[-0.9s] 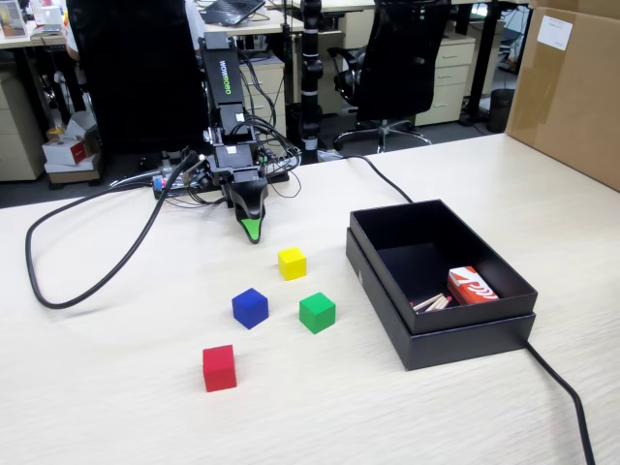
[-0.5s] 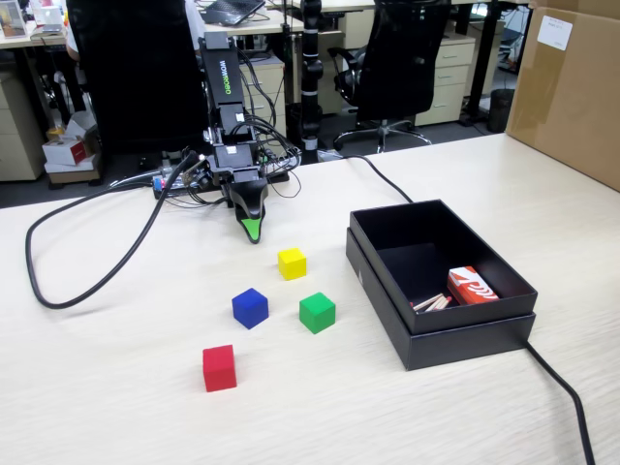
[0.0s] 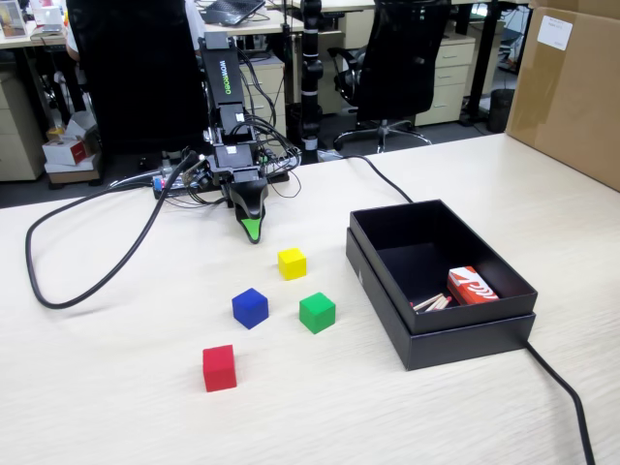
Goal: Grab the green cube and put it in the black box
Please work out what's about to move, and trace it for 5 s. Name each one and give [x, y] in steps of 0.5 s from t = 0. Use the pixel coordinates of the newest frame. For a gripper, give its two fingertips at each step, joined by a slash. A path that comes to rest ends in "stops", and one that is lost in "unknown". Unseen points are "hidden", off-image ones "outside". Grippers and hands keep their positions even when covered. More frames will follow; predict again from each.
green cube: [317, 313] [317, 313] [317, 313] [317, 313] [317, 313] [317, 313] [317, 313] [317, 313] [308, 303] [369, 186] [393, 237]
black robot gripper: [255, 242]/[254, 218] [255, 242]/[254, 218] [255, 242]/[254, 218] [255, 242]/[254, 218] [250, 238]/[252, 227] [259, 219]/[268, 211] [296, 281]/[325, 284] [304, 312]/[332, 324] [302, 312]/[313, 319] [362, 197]/[383, 197] [387, 246]/[404, 249]

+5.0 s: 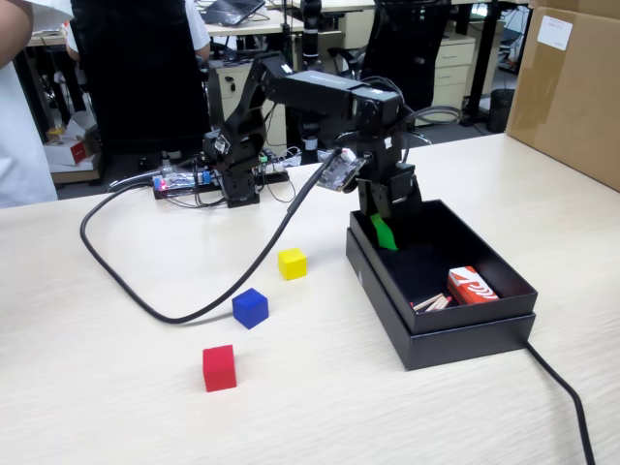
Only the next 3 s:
green cube: [393, 237] [391, 255] [394, 260] stops
black robot gripper: [387, 246]/[404, 249] [382, 258]/[402, 263] [365, 247]/[396, 243] [285, 193]/[301, 178] [259, 212]/[270, 200] [257, 234]/[266, 218] [256, 240]/[265, 218]

